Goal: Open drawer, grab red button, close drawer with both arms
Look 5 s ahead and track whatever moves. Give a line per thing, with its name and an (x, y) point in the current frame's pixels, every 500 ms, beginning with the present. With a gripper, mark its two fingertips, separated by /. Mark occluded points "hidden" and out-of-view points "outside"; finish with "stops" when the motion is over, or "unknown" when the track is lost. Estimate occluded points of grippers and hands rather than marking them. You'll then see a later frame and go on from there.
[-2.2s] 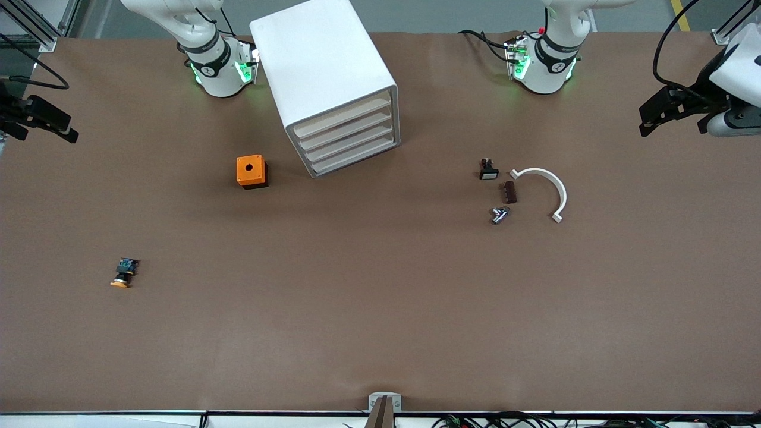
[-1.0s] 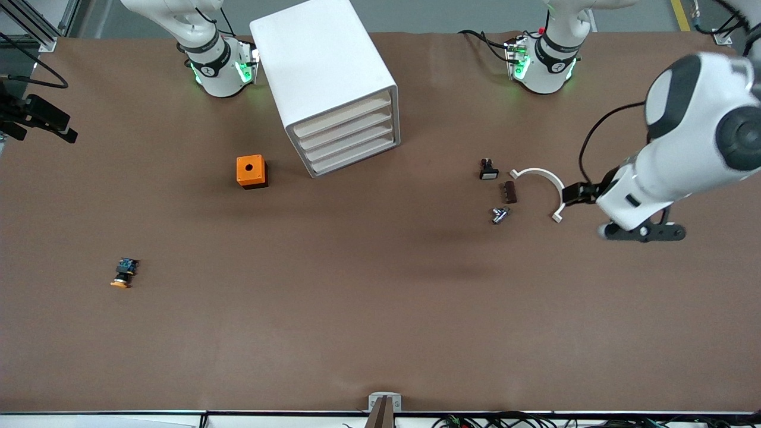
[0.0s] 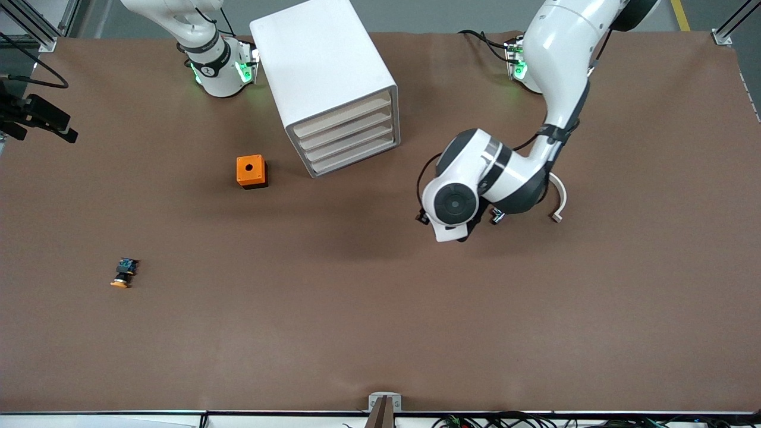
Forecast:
white drawer: (331, 93) (331, 93) (331, 93) (331, 93) (331, 93) (336, 105) (351, 138) (359, 158) stops
red push button: hidden hidden hidden hidden hidden hidden (365, 160) (373, 180) stops
robot's left gripper: (426, 209)/(444, 180) (396, 189)/(401, 157) (378, 171)/(372, 147) (362, 151)/(356, 135) (352, 135)/(348, 123) (351, 132)/(349, 128) (378, 180)/(377, 176) (392, 209)/(388, 192) (428, 234)/(423, 206) (471, 257)/(468, 224) (500, 267)/(501, 231)
robot's right gripper: (27, 136)/(74, 139) (27, 136)/(74, 139) (27, 136)/(75, 138) (29, 136)/(76, 139) (45, 154)/(90, 157) (59, 172)/(102, 176) (93, 176)/(134, 186) (198, 164)/(232, 186) (292, 159)/(319, 184) (344, 167)/(366, 193) (364, 166)/(384, 191)

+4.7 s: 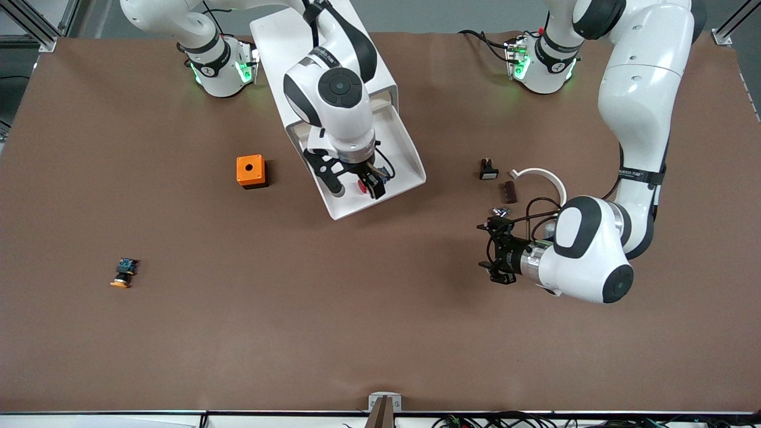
white drawer: (359, 158) (359, 158) (359, 158) (359, 158) (359, 158) (359, 158) (352, 143) (337, 108) (331, 95) stops
red push button: (373, 180) (373, 180) (373, 180) (370, 181) (329, 213) (243, 256) (195, 272) (175, 277) (166, 280) stops
robot's left gripper: (481, 261)/(479, 227) (510, 268)/(514, 230) (508, 254)/(524, 219) (487, 234)/(513, 207) (449, 228)/(479, 208) (396, 221)/(426, 207) (372, 200)/(401, 186) (349, 169)/(378, 156) (337, 150)/(366, 138) (339, 153)/(367, 140) (363, 194)/(390, 176)
robot's right gripper: (353, 168)/(374, 194) (367, 164)/(387, 189) (373, 168)/(386, 184) (377, 169)/(386, 180) (333, 198)/(346, 207) (242, 240)/(256, 246) (193, 260)/(207, 263) (170, 266)/(183, 268) (161, 267)/(174, 268) stops

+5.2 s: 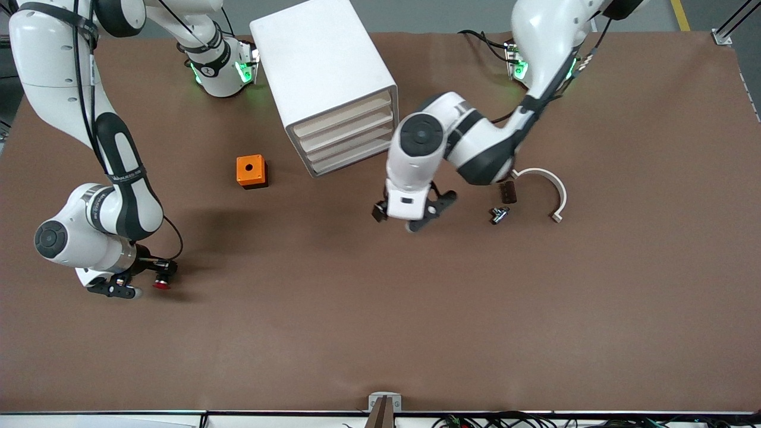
robot's left gripper: (383, 214)/(410, 194) (469, 237)/(500, 214) (552, 204)/(593, 186) (631, 163)/(683, 153) (659, 124)/(716, 120) (644, 116)/(699, 115) (638, 117)/(691, 117) (638, 117)/(690, 116) (636, 117)/(689, 116) (638, 120)/(690, 120) (641, 129)/(694, 128)
robot's right gripper: (159, 266)/(173, 268) (143, 268)/(173, 272) (119, 249)/(153, 251) (80, 226)/(120, 227) (54, 209)/(97, 209) (45, 209)/(88, 208) (32, 201)/(77, 199) (12, 173)/(60, 172) (12, 156)/(62, 153) (8, 153)/(60, 150) (15, 148)/(65, 147)

